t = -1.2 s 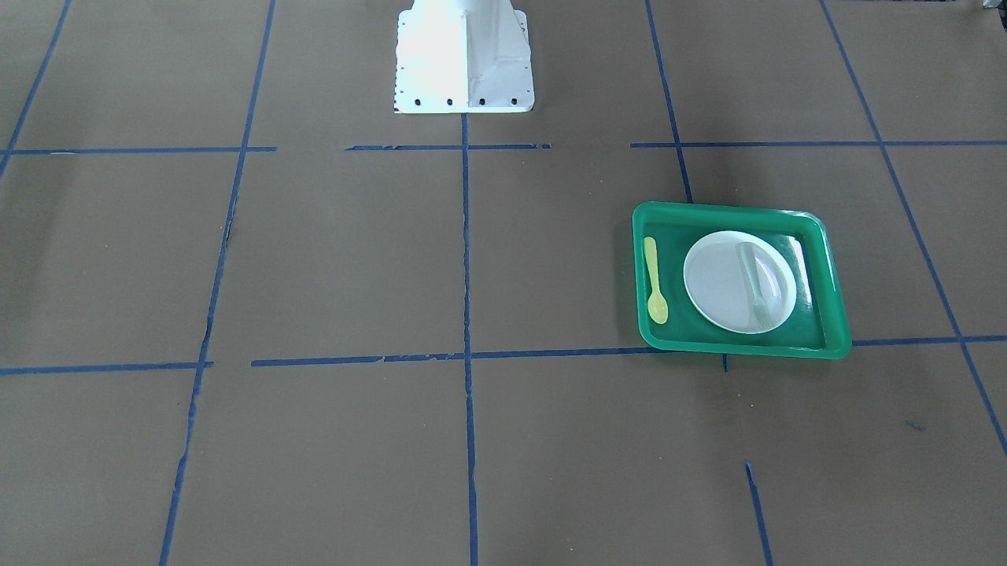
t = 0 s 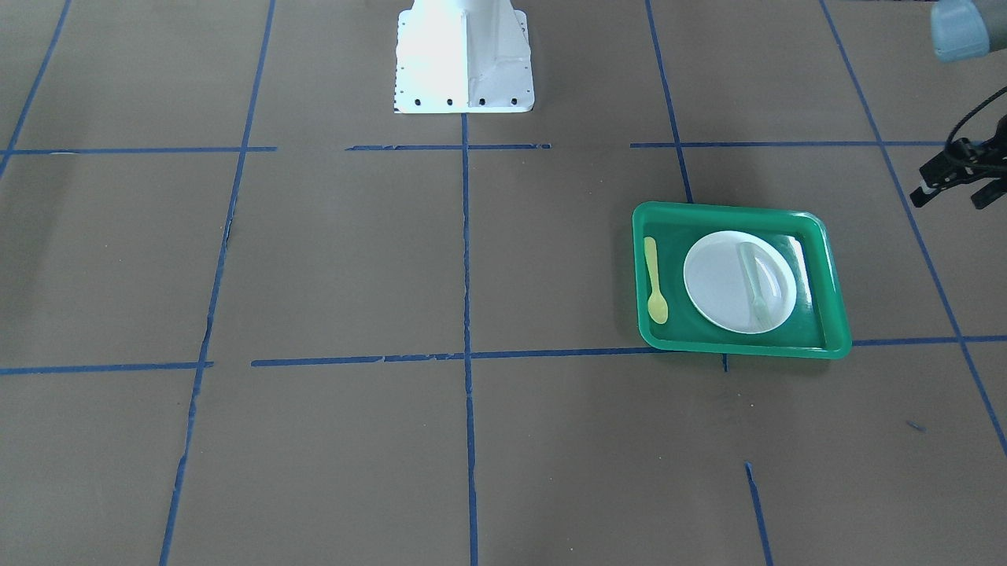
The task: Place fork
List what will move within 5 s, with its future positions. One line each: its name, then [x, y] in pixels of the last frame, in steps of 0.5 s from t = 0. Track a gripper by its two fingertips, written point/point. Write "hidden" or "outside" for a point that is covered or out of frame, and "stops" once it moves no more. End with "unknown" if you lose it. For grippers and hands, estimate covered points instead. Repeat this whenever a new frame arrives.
pale green plastic fork: [754, 283] [754, 283] [754, 283] [754, 283] [754, 283] [754, 283] [754, 283] [753, 283] [768, 281] [799, 276] [810, 273]
robot's left gripper: [972, 205]/[917, 203] [879, 228]/[825, 224] [811, 262]/[759, 259] [795, 278]/[745, 275] [782, 283]/[740, 281] [768, 283]/[733, 282] [759, 285]/[741, 285] [752, 285]/[743, 284] [752, 279]/[743, 278] [797, 275]/[789, 275] [808, 272]/[800, 272]

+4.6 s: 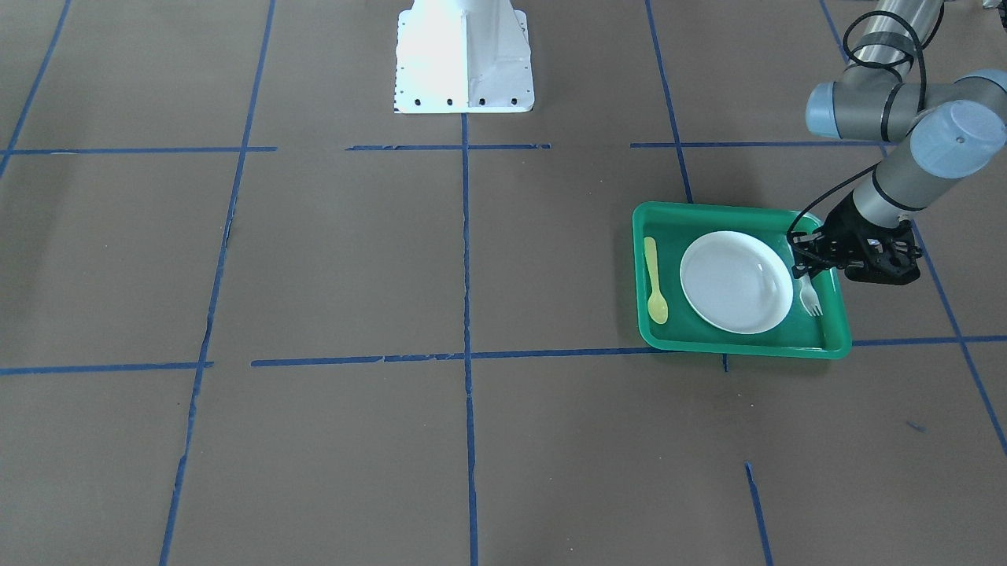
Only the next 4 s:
robot's left gripper: [803, 274]/[794, 274] [809, 272]/[800, 271] [816, 272]/[796, 270] [866, 277]/[812, 269] [972, 270]/[907, 256] outside outside stops

